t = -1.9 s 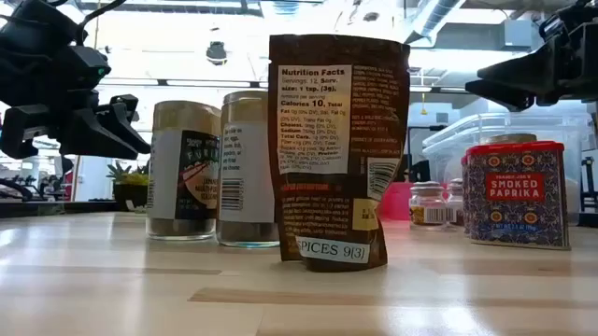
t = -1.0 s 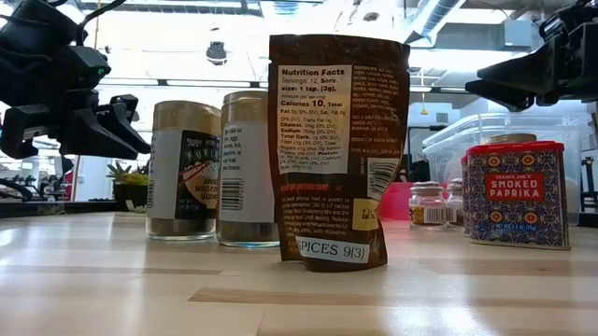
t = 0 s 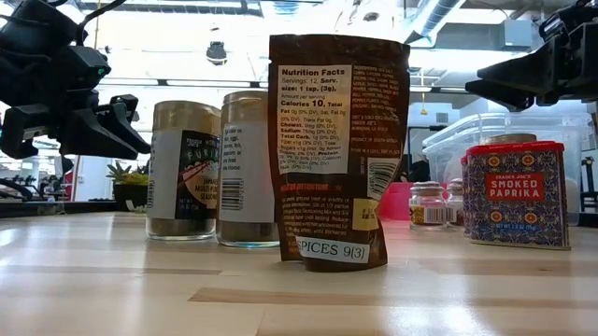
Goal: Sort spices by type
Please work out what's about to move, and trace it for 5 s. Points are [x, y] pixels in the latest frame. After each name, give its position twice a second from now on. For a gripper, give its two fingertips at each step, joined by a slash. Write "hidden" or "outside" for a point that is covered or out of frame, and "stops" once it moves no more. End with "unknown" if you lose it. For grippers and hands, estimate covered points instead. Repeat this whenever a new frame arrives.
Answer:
small glass spice jar: [427, 205] [427, 205] [427, 205] [427, 205] [427, 205] [427, 205] [427, 205] [427, 205] [427, 205] [414, 191] [401, 176]
patterned paprika tin with red lid: [505, 196] [505, 196] [505, 196] [505, 196] [505, 196] [505, 196] [505, 196] [505, 196] [505, 196] [516, 196] [527, 197]
robot's left gripper: [145, 158]/[135, 163] [145, 158]/[135, 163] [154, 149]/[145, 157] [149, 147]/[139, 151] [161, 123]/[155, 118] [159, 128]/[155, 121] [174, 92]/[170, 84] [188, 57]/[179, 45] [225, 36]/[216, 18] [238, 13]/outside [222, 1]/outside
robot's right gripper: [478, 75]/[465, 87] [478, 75]/[465, 87] [478, 71]/[465, 85] [479, 52]/[465, 81] [491, 9]/[472, 40] [469, 20]/[453, 44] [435, 59]/[426, 70] [418, 125]/[406, 125] [439, 173]/[414, 168] [442, 208]/[422, 202] [426, 203]/[415, 199]

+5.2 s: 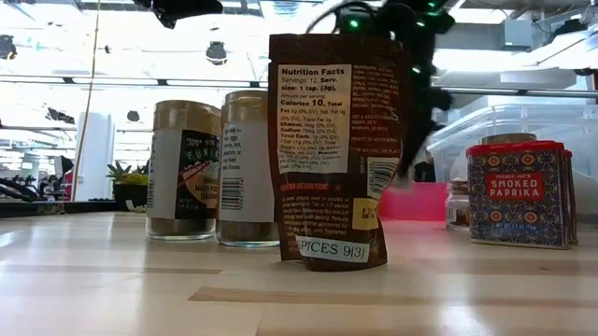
robot's left gripper: [222, 9]/outside [218, 24]/[212, 11] [219, 26]/[215, 14] [219, 43]/[217, 34] [219, 46]/[218, 38] [218, 48]/[216, 40] [219, 48]/[217, 40] [219, 48]/[216, 41] [218, 49]/[216, 41] [218, 49]/[216, 42] [222, 70]/[225, 66]
robot's right gripper: [400, 169]/[393, 168] [392, 147]/[391, 144] [390, 160]/[387, 156] [398, 186]/[393, 183] [392, 189]/[387, 184] [398, 188]/[393, 182] [402, 189]/[397, 183] [409, 207]/[403, 200] [411, 215]/[404, 209] [393, 181]/[390, 177] [354, 129]/[356, 132]

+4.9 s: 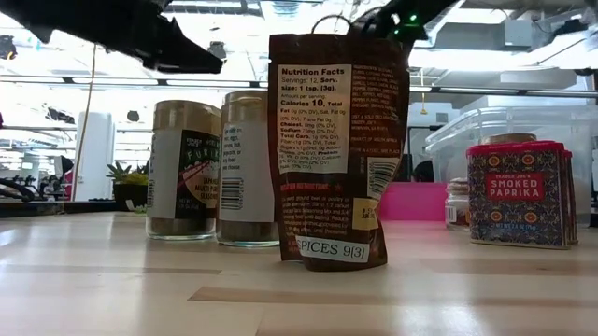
robot's left gripper: [221, 67]/[223, 64] [249, 84]/[253, 78] [238, 75]/[240, 67] [233, 79]/[234, 72] [227, 66]/[227, 57] [223, 73]/[223, 64] [221, 69]/[218, 59] [220, 67]/[218, 57] [220, 67]/[217, 57] [220, 68]/[217, 58] [216, 75]/[213, 66]
robot's right gripper: [359, 130]/[360, 133] [351, 151]/[347, 154] [359, 221]/[351, 218] [369, 185]/[362, 183] [364, 204]/[360, 199] [353, 201]/[360, 197] [337, 195]/[347, 190] [342, 211]/[353, 206] [348, 216]/[354, 213] [365, 220]/[364, 213] [346, 209]/[345, 198]

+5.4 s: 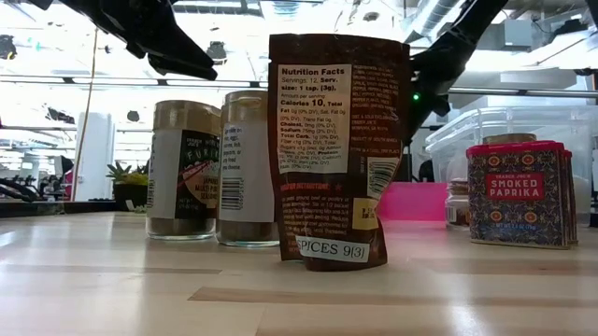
small glass spice jar: hidden hidden hidden hidden hidden hidden hidden [414, 160] [414, 182] [415, 204] [414, 205]
robot's left gripper: [216, 74]/[213, 65] [216, 74]/[213, 65] [216, 74]/[213, 64] [214, 69]/[209, 59] [214, 69]/[210, 59] [215, 67]/[211, 57] [216, 65]/[212, 55] [219, 69]/[216, 59] [223, 59]/[221, 49] [221, 64]/[218, 55] [220, 66]/[217, 56]
robot's right gripper: [332, 209]/[333, 204] [336, 213]/[336, 208] [342, 204]/[340, 199] [347, 216]/[345, 209] [343, 224]/[342, 216] [360, 200]/[355, 193] [406, 157]/[394, 148] [443, 161]/[425, 157] [455, 183]/[434, 181] [438, 197]/[414, 192] [437, 188]/[414, 184]

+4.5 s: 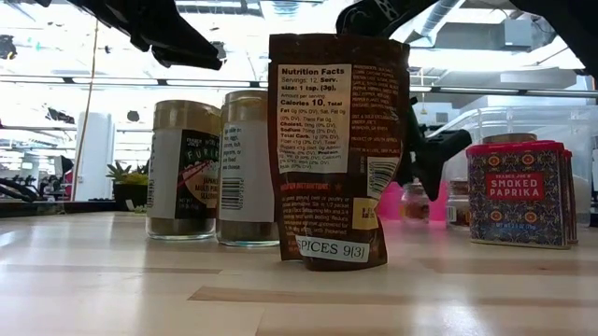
robot's left gripper: [221, 64]/[218, 55] [220, 66]/[217, 56] [211, 67]/[205, 56] [212, 64]/[206, 53] [212, 64]/[205, 54] stops
robot's right gripper: [438, 197]/[414, 192] [437, 188]/[414, 184] [420, 181]/[405, 178] [424, 176]/[407, 177] [422, 203]/[399, 198] [420, 208]/[407, 204] [397, 149]/[390, 147] [396, 166]/[393, 162] [400, 192]/[396, 187] [400, 195]/[396, 191] [399, 175]/[395, 171]

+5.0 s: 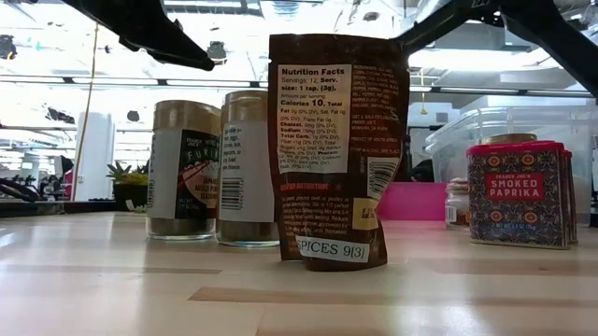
small glass spice jar: [462, 204] [462, 204] [462, 204] [462, 204] [462, 204] [462, 204] [435, 182] hidden hidden hidden hidden
patterned paprika tin with red lid: [532, 197] [532, 197] [532, 197] [532, 197] [532, 197] [544, 196] [551, 196] stops
robot's left gripper: [213, 65]/[207, 58] [209, 61]/[205, 53] [202, 50]/[198, 39] stops
robot's right gripper: [399, 175]/[395, 171] [404, 143]/[396, 146] [429, 164]/[421, 166] [443, 176]/[432, 176] [454, 199]/[444, 197] [470, 221]/[458, 216] [449, 203]/[442, 201] [389, 156]/[388, 153] [400, 179]/[399, 175] [406, 196]/[401, 192] [403, 187]/[399, 181]

